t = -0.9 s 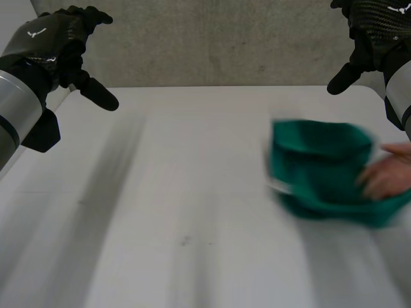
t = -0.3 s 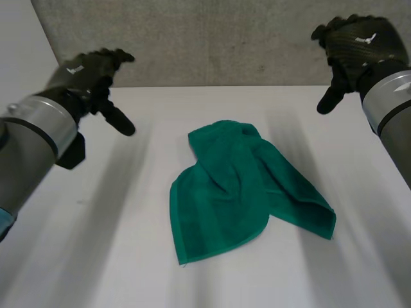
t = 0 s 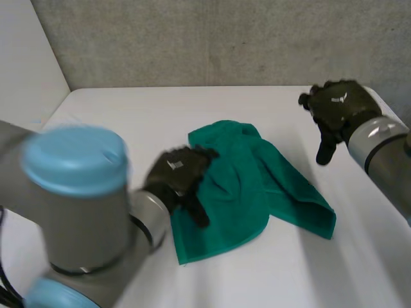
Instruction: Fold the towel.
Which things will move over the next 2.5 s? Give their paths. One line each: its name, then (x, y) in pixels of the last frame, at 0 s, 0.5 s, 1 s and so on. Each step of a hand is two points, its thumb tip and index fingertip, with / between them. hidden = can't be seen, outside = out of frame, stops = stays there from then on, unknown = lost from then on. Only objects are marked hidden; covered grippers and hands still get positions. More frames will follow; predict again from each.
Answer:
green towel: (241, 188) (241, 188) (242, 185) (241, 175) (230, 168) (199, 127)
left robot hand: (205, 224)/(217, 155) (216, 262)/(225, 196) (214, 252)/(220, 194) (179, 187)/(181, 168) (152, 127)/(152, 117) (80, 60)/(76, 46)
right robot hand: (321, 162)/(301, 101) (324, 215)/(308, 154) (324, 218)/(308, 157) (326, 215)/(313, 155) (302, 209)/(300, 182) (366, 105)/(360, 90)

